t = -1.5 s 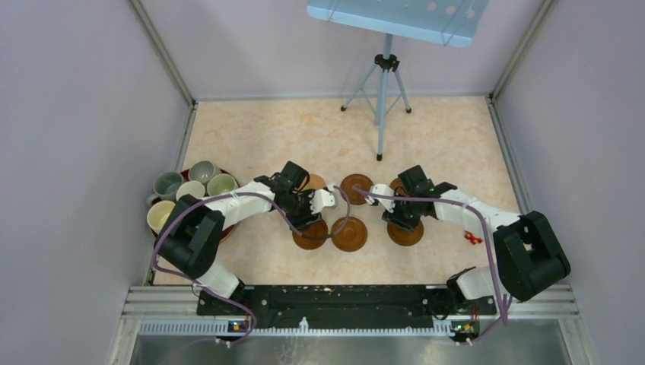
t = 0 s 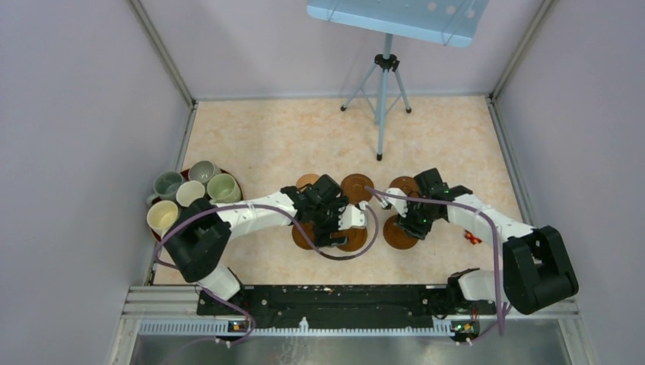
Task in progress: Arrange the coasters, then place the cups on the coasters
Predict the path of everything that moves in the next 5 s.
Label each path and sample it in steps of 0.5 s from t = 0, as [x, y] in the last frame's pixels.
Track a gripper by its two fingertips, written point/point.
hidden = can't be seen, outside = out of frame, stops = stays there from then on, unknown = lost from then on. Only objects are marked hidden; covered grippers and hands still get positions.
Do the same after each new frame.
robot's left gripper: [334, 220]/[333, 246] [338, 223]/[336, 248] [344, 221]/[343, 246] [345, 205]/[347, 232] [291, 154]/[310, 176] [220, 167]/[246, 177] [159, 212]/[187, 218] [176, 222]/[188, 239] [177, 225]/[185, 242] [187, 234]/[192, 248] [190, 238]/[191, 241]
robot's right gripper: [410, 235]/[413, 225] [413, 235]/[416, 226] [415, 238]/[419, 226] [412, 231]/[418, 214] [397, 198]/[413, 176] [388, 194]/[405, 176] [387, 198]/[403, 181] [387, 201]/[401, 185] [386, 205]/[400, 190] stops

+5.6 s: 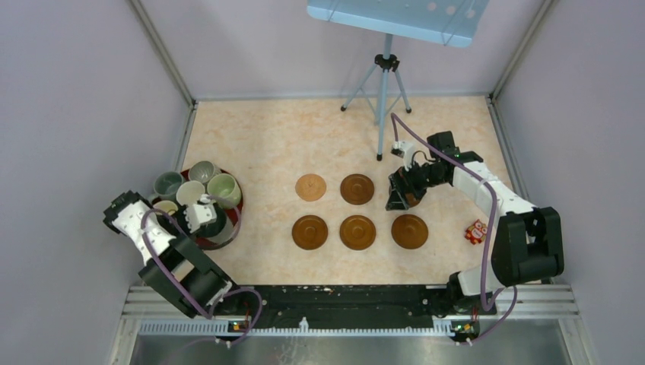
dark green mug: [216, 225] [249, 188] [332, 172] [391, 169] [409, 176] [410, 182] stops
robot's left gripper: [195, 234]/[196, 237] [234, 200]/[235, 203] [320, 175]/[321, 178] [383, 180]/[384, 183] [387, 188]/[389, 190] [392, 195]/[394, 197] [390, 194]/[392, 197] [389, 188]/[397, 201] [394, 191]/[401, 203] [390, 189]/[399, 203] [393, 195]/[399, 206]
robot's right gripper: [387, 207]/[400, 193] [392, 201]/[406, 189] [428, 171]/[448, 169] [451, 165]/[474, 170] [462, 162]/[487, 172] stops

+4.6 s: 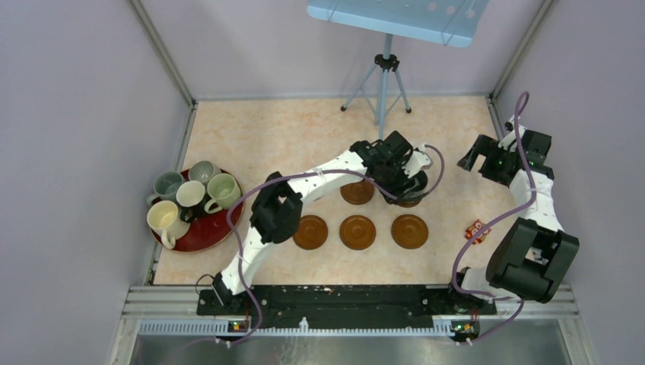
robot's left gripper: [390, 189]/[398, 203] [394, 195]/[400, 207] [380, 181]/[392, 201] [282, 136]/[304, 148] [187, 177]/[217, 179] [151, 233]/[175, 230] [157, 240]/[178, 239] [161, 239]/[177, 238] [169, 239]/[182, 238] [172, 238]/[176, 238] [165, 232]/[169, 231]
robot's right gripper: [460, 163]/[485, 173] [460, 163]/[485, 173] [459, 163]/[484, 172] [452, 164]/[476, 170] [446, 166]/[467, 171] stops

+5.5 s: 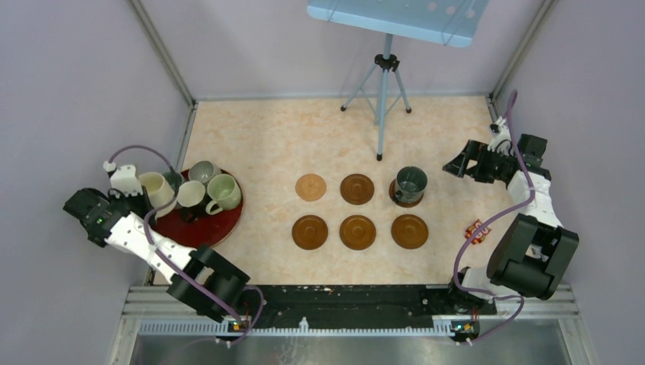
cream yellow mug: [157, 193] [213, 149] [315, 158] [353, 183] [358, 179] stops
robot's left gripper: [150, 210]/[155, 210] [205, 165]/[209, 165] [303, 167]/[306, 170] [341, 190]/[344, 193] [344, 186]/[347, 189] stops

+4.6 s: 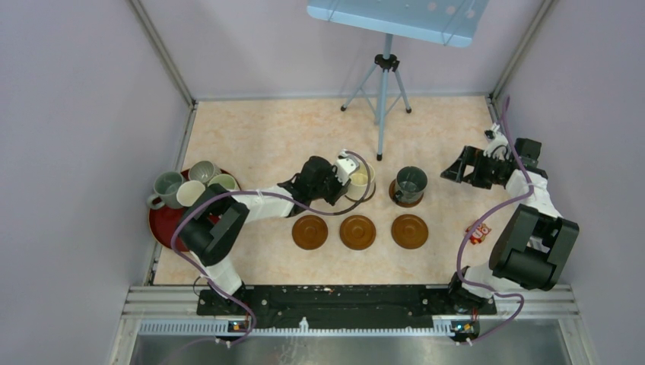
black mug with white interior: [192, 199] [192, 199] [192, 199] [192, 199] [192, 199] [192, 198] [193, 198] [193, 198] [191, 193] [189, 182] [203, 143]
robot's left gripper: [344, 188]/[347, 191] [345, 191]/[350, 197] [338, 185]/[351, 200] [302, 165]/[317, 177] [188, 181]/[210, 185] [163, 221]/[182, 222] [177, 217]/[191, 219] [187, 217]/[196, 218] [191, 218]/[194, 218] [183, 206]/[186, 207] [190, 166]/[193, 167]

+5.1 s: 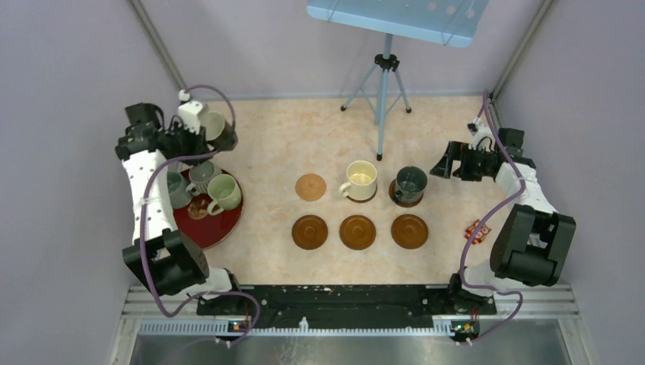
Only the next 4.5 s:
black mug with white interior: [216, 132] [299, 159] [382, 186] [418, 207] [413, 219] [413, 223] stops
robot's left gripper: [209, 153]/[213, 155] [311, 150]/[313, 153] [383, 199]/[385, 203] [395, 224]/[397, 228] [393, 236]/[395, 239] [396, 236]/[399, 239] [396, 232]/[404, 240] [391, 226]/[410, 248] [386, 203]/[404, 229] [306, 128]/[330, 141]
robot's right gripper: [431, 171]/[452, 173] [440, 170]/[462, 174] [449, 169]/[471, 175] [453, 169]/[475, 176] [452, 168]/[475, 175] stops

